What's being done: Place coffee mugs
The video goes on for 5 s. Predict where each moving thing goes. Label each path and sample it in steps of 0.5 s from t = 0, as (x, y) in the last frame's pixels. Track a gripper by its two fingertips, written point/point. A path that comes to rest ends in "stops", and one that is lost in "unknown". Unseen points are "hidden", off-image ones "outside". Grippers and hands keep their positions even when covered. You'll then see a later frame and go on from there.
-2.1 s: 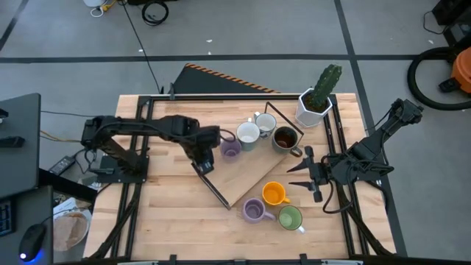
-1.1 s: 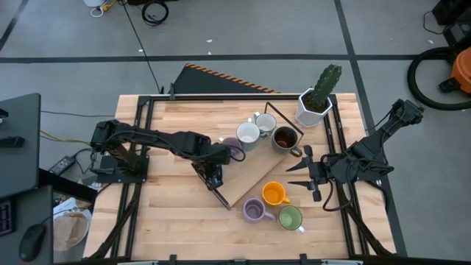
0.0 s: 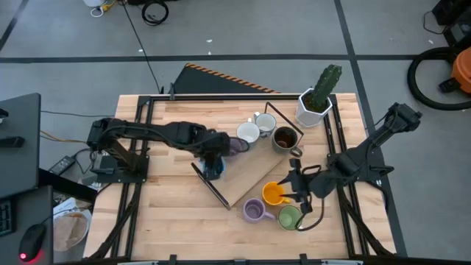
green and white mug: (291, 219) (291, 219) hidden hidden (293, 214) (308, 195) (286, 166) hidden hidden hidden hidden
robot's left gripper: (221, 159)/(221, 164) (217, 141)/(217, 147) (212, 139)/(212, 146) (215, 137)/(216, 143) (214, 136)/(215, 142) (213, 135)/(214, 142) (214, 137)/(214, 144) stops
robot's right gripper: (280, 195)/(277, 185) (278, 203)/(277, 192) (286, 226)/(287, 215) (287, 232)/(290, 222) (293, 229)/(294, 227) (307, 208)/(307, 206) (286, 182)/(286, 180) (268, 169)/(268, 168) (265, 167)/(265, 166) stops

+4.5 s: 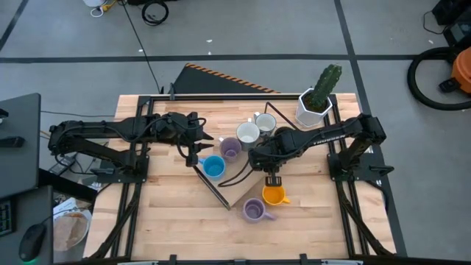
purple mug: (255, 211) (255, 211) (255, 211) (255, 211) (255, 211) (255, 211) (255, 211) (255, 211) (255, 211) (255, 212) (250, 189)
robot's right gripper: (265, 168)/(265, 166) (265, 166)/(265, 162) (265, 163)/(265, 156) (266, 167)/(266, 158) (264, 170)/(264, 161) (259, 200)/(259, 190) (267, 221)/(268, 211) (267, 220)/(269, 212) (267, 217)/(268, 214) (267, 219)/(267, 216) (257, 193)/(258, 190)

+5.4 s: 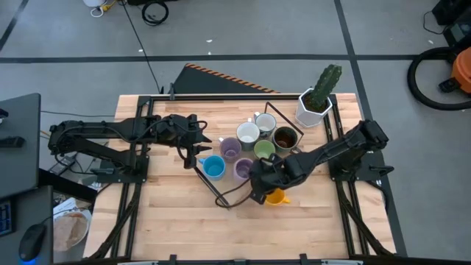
yellow mug: (274, 194) (274, 194) (274, 194) (274, 194) (274, 194) (274, 194) (274, 194) (273, 195) (268, 198) (257, 201) (247, 192)
robot's right gripper: (255, 180)/(256, 178) (258, 178)/(259, 176) (256, 175)/(258, 173) (255, 178)/(258, 174) (259, 175)/(261, 172) (284, 199)/(286, 195) (286, 209)/(292, 201) (282, 206)/(286, 200) (276, 207)/(278, 205) (262, 209)/(264, 206) (247, 198)/(249, 195)

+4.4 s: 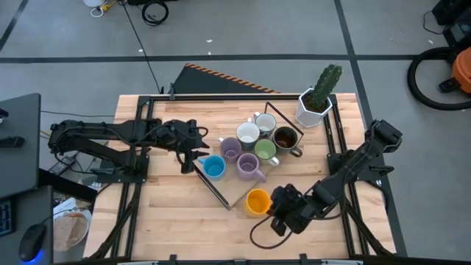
yellow mug: (259, 202) (249, 194) (238, 186) (232, 183) stops
robot's left gripper: (210, 148)/(209, 154) (211, 145)/(211, 151) (206, 147)/(207, 153) (205, 147)/(205, 153) (205, 147)/(205, 153) (208, 144)/(207, 150) (203, 128)/(203, 134) (196, 129)/(197, 135) (193, 139)/(194, 145) (187, 144)/(187, 149) (184, 144)/(184, 150)
robot's right gripper: (267, 211)/(268, 209) (249, 200)/(251, 197) (239, 192)/(241, 190) (239, 196)/(241, 194) (236, 201)/(243, 194) (244, 197)/(250, 186) (261, 184)/(264, 172) (281, 164)/(282, 152) (296, 155)/(295, 144) (307, 149)/(305, 139) (305, 143)/(304, 135)

